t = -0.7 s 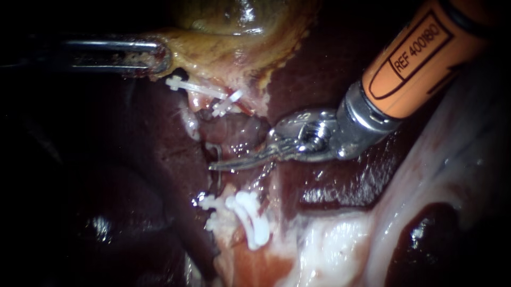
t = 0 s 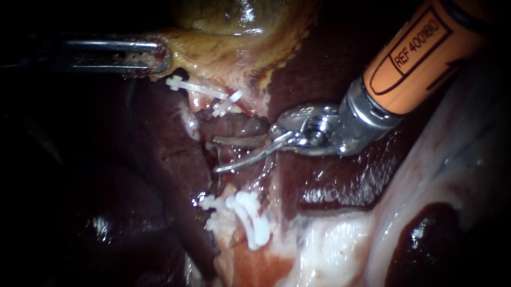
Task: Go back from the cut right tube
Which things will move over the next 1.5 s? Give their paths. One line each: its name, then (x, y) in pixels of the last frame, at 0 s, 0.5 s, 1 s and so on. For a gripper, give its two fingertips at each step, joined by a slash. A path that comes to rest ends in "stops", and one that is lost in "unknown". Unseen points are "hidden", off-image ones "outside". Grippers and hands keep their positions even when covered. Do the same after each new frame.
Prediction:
yellow-green gallbladder with clips: (238, 41) (239, 42) (242, 45) (246, 50)
left gripper: (170, 53)/(167, 67) (171, 54)/(167, 68) (176, 59)/(172, 73) (196, 79)/(192, 92)
right gripper: (212, 140)/(215, 171) (274, 137)/(275, 179) (322, 132)/(322, 179) (340, 129)/(341, 176)

